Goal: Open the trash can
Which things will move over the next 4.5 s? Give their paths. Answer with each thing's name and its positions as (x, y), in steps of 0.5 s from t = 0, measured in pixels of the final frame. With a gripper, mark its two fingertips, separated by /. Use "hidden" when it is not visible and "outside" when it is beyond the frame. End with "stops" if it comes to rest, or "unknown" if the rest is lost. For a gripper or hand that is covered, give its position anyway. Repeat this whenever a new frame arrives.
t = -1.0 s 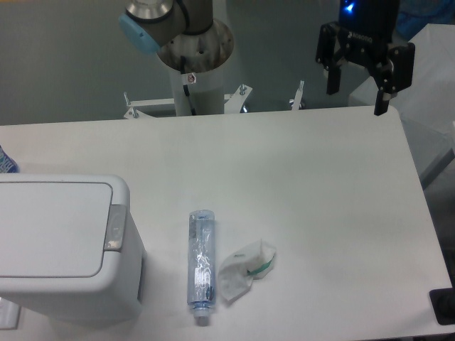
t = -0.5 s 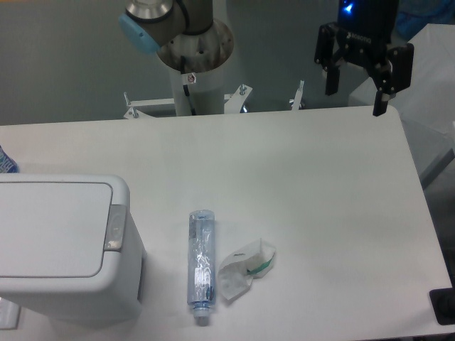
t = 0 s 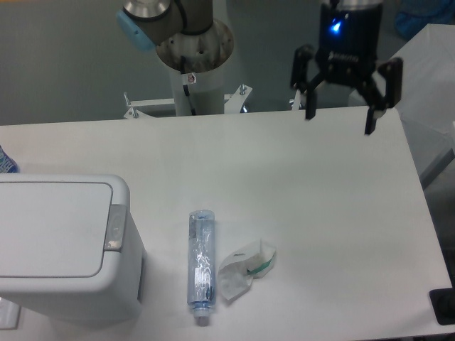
gripper: (369, 130)/(313, 118) (332, 171)/(272, 163) (255, 192)/(197, 184) (207, 220)/(147, 220) (185, 232)/(127, 232) (181, 237)/(124, 237) (179, 239)/(121, 239) stops

